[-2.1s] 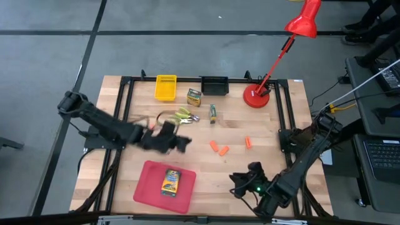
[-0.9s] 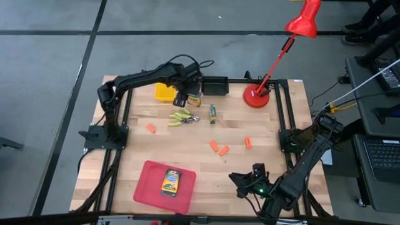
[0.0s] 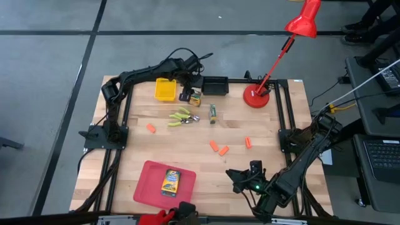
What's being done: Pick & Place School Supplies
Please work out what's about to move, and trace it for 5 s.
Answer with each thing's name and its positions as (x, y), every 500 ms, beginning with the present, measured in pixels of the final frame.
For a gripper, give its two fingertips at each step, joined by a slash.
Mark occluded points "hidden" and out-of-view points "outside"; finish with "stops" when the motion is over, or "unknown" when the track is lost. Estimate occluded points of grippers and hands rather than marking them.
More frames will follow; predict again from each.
yellow and green crayon box: (194, 98) (194, 98) (195, 97) (194, 97) (185, 130) (181, 155) (177, 181) stops
robot's left gripper: (196, 86)/(194, 92) (196, 89)/(195, 94) (196, 91)/(196, 92) (198, 91)/(198, 91) (184, 136)/(184, 136) (174, 172)/(175, 172) (175, 179)/(177, 180) (183, 157)/(188, 163) (202, 111)/(206, 111) (209, 109)/(213, 109) (210, 111)/(214, 111)
robot's right gripper: (226, 171)/(229, 170) (226, 170)/(229, 169) (226, 171)/(229, 170) (225, 172)/(228, 171) (227, 173)/(230, 171) (228, 177)/(231, 175) stops

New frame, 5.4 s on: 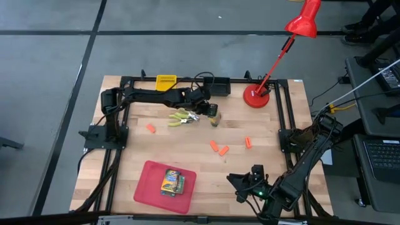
yellow and green crayon box: (214, 117) (181, 144) (165, 171) (171, 182) (173, 179) stops
robot's left gripper: (210, 111)/(210, 111) (188, 138)/(188, 138) (157, 174)/(157, 174) (167, 181)/(167, 181) (172, 176)/(172, 176) (178, 176)/(178, 176) (181, 179)/(185, 182) (166, 137)/(172, 140) (150, 112)/(157, 110) (144, 122)/(149, 118) (148, 127)/(153, 124)

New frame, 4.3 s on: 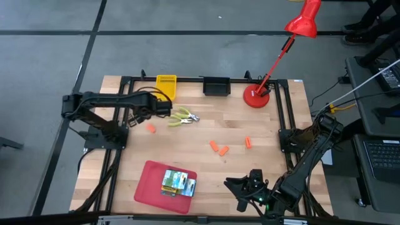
orange eraser: (151, 128) (151, 128) (151, 128) (151, 128) (157, 127) hidden (166, 85) hidden hidden (169, 87) (169, 87)
robot's left gripper: (143, 117)/(149, 113) (145, 126)/(150, 123) (147, 129)/(152, 126) (148, 128)/(152, 126) (169, 120)/(171, 119) (163, 84)/(165, 82) (165, 84)/(167, 83) (165, 80)/(170, 78) (187, 119)/(187, 125) (200, 137)/(199, 143) (209, 146)/(207, 150)
robot's right gripper: (224, 182)/(226, 179) (225, 182)/(227, 178) (224, 183)/(226, 180) (223, 181)/(225, 178) (223, 178)/(225, 175) (221, 173)/(223, 170) (217, 165)/(220, 163) (216, 163)/(219, 161) (218, 163)/(221, 161) (221, 170)/(223, 168) (221, 169)/(223, 167)

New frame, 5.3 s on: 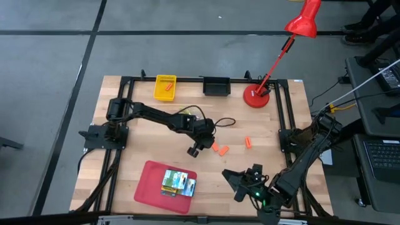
orange eraser: (214, 146) (214, 146) (214, 146) (214, 144) (213, 142) (214, 139) (215, 136) (215, 136) (215, 136) (215, 137) (214, 139)
robot's left gripper: (212, 144)/(209, 148) (215, 141)/(212, 145) (216, 142)/(212, 147) (215, 144)/(212, 150) (214, 144)/(213, 146) (212, 127)/(212, 128) (208, 132)/(208, 133) (218, 131)/(217, 135) (217, 132)/(216, 135) (215, 138)/(214, 141) (213, 141)/(212, 144)

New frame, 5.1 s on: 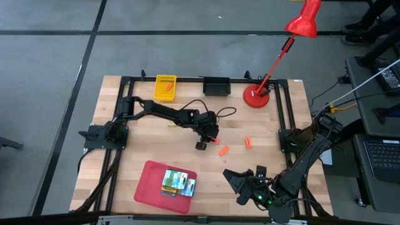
orange eraser: (214, 140) (213, 144) (212, 143) (210, 138) hidden hidden (172, 84) hidden (172, 88) stops
robot's left gripper: (213, 142)/(212, 145) (211, 143)/(209, 149) (211, 145)/(211, 148) (209, 131)/(209, 134) (198, 95)/(200, 97) (170, 78)/(173, 79) (165, 80)/(170, 82) (185, 100)/(188, 105) (177, 112)/(179, 119) (158, 112)/(162, 119) (155, 116)/(159, 121)
robot's right gripper: (223, 172)/(225, 170) (223, 172)/(225, 170) (223, 172)/(225, 170) (223, 172)/(225, 170) (223, 172)/(225, 170) (225, 170)/(226, 168) (225, 169)/(227, 167) (224, 168)/(226, 166) (209, 166)/(212, 166) (220, 154)/(224, 154) (225, 153)/(229, 153)

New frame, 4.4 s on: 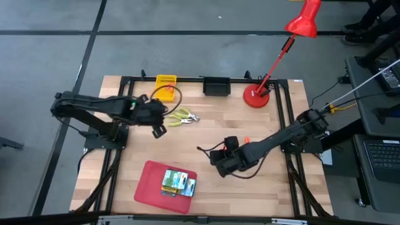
orange eraser: (224, 151) (224, 151) (224, 151) (224, 151) hidden (224, 151) (224, 151) hidden hidden (202, 150) (188, 146)
robot's left gripper: (161, 112)/(164, 118) (155, 115)/(159, 121) (155, 117)/(159, 123) (154, 119)/(158, 125) (154, 114)/(158, 120) (150, 108)/(153, 114) (150, 108)/(153, 114) (151, 109)/(154, 115) (152, 112)/(155, 118) (146, 115)/(148, 120) (153, 127)/(153, 132)
robot's right gripper: (220, 154)/(224, 153) (224, 153)/(228, 153) (220, 148)/(224, 149) (217, 151)/(223, 153) (224, 153)/(230, 155) (222, 147)/(228, 150) (220, 149)/(225, 152) (223, 155)/(228, 157) (223, 154)/(228, 156) (215, 152)/(217, 153) (181, 160)/(182, 159)

